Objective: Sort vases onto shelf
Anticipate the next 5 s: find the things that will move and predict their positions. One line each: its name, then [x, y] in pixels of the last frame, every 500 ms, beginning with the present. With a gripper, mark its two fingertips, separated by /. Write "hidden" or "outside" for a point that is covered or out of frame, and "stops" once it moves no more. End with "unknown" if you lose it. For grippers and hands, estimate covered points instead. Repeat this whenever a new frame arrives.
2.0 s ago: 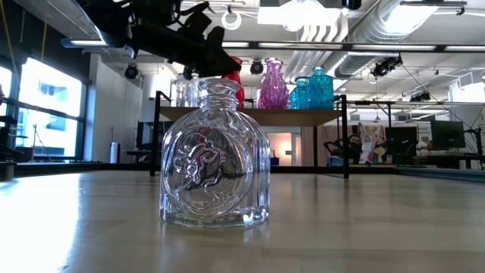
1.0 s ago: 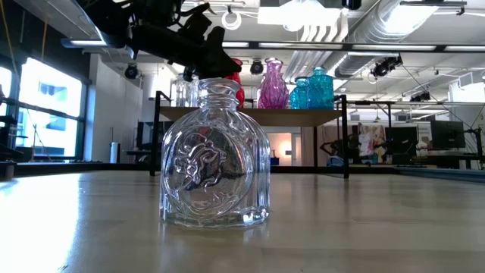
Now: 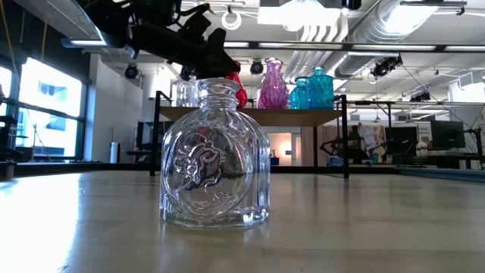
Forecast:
robot's left gripper: [232, 73]/[241, 69] [233, 72]/[242, 67] [234, 75]/[243, 71] [233, 73]/[244, 68] [234, 66]/[246, 61] [236, 43]/[247, 37] [228, 16]/[238, 6] [206, 11]/outside [183, 25]/[181, 13] [169, 36]/[162, 24] [158, 40]/[147, 25]

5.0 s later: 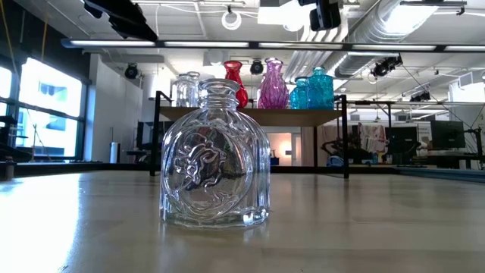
robot's left gripper: [158, 40]/[147, 25] [154, 38]/[142, 19] [156, 32]/[145, 10] stops
robot's right gripper: outside outside/[261, 12] outside outside/[242, 22] [229, 24]/[246, 52] [233, 30]/[249, 59] outside outside outside outside outside

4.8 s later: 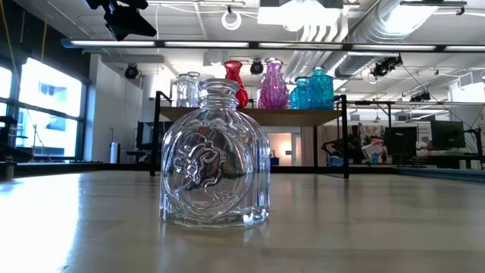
clear embossed glass vase: [215, 158] [215, 158] [215, 158] [215, 158] [212, 158] [209, 158] [211, 158] [215, 157] [214, 156] [202, 86] [192, 38]
robot's left gripper: [156, 34]/[147, 9] [156, 34]/[147, 9] [156, 34]/[147, 9] [156, 34]/[147, 10] [156, 34]/[147, 10] [159, 45]/[151, 22] [160, 52]/[153, 31] [161, 51]/[153, 30] [160, 50]/[151, 28] [165, 44]/[155, 21] [180, 12]/outside
robot's right gripper: outside outside outside [206, 37]/[225, 63] [225, 65]/[244, 87] [221, 86]/[241, 106] [223, 96]/[243, 114] [230, 108]/[233, 110] [233, 104]/[234, 104] [225, 39]/[225, 39] [218, 11]/[218, 11]

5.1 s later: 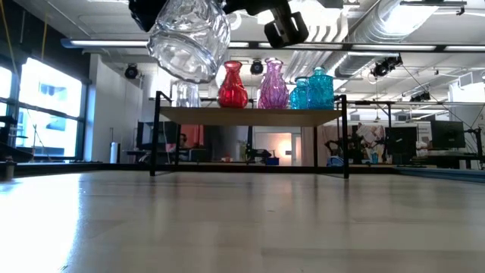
clear embossed glass vase: [191, 36] [194, 37] [197, 45] [194, 45] [192, 45] [192, 45] [194, 45] [194, 44] [188, 45] [178, 53] [166, 45]
robot's left gripper: [182, 11]/outside [196, 33]/[183, 8] [212, 30]/outside [221, 35]/[219, 5] [220, 32]/[220, 17] [220, 31]/[220, 19] [220, 31]/[220, 18] [219, 33]/[218, 21] [210, 33]/[208, 21] [204, 40]/[203, 30] [185, 31]/[186, 23]
robot's right gripper: [217, 11]/[217, 11] [218, 14]/[218, 14] [218, 24]/[218, 24] [216, 25]/[216, 25] [213, 22]/[213, 22] [212, 22]/[212, 22] [209, 18]/[213, 26] [208, 13]/[216, 28] [203, 3]/[209, 18] outside/[203, 6] outside

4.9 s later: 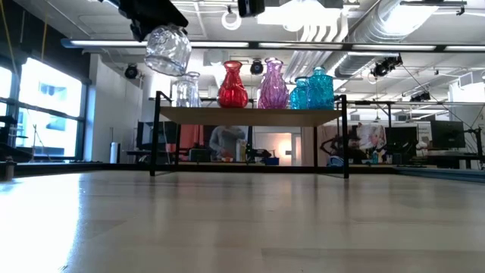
clear embossed glass vase: [169, 48] [153, 33] [149, 45] [147, 64] [164, 71] [176, 82] [176, 85] [177, 88] stops
robot's left gripper: [188, 34]/[189, 27] [171, 18]/[172, 11] [152, 27]/[152, 20] [156, 45]/[157, 40] [170, 52]/[173, 48] [182, 64]/[186, 60] [188, 71]/[192, 68] [185, 73]/[190, 70] [185, 74]/[190, 71] stops

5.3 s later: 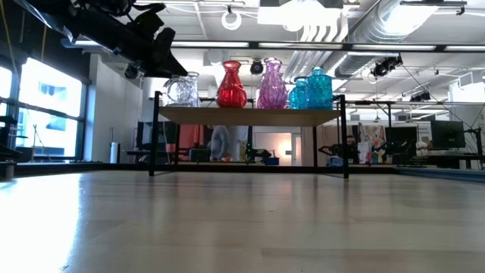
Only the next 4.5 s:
robot's left gripper: [182, 76]/[187, 74] [182, 76]/[186, 74] [184, 79]/[189, 77] [184, 80]/[189, 77] [183, 77]/[192, 73] [185, 68]/[194, 63] [178, 38]/[185, 30] [167, 54]/[169, 46] [174, 77]/[178, 72] [177, 83]/[183, 79]

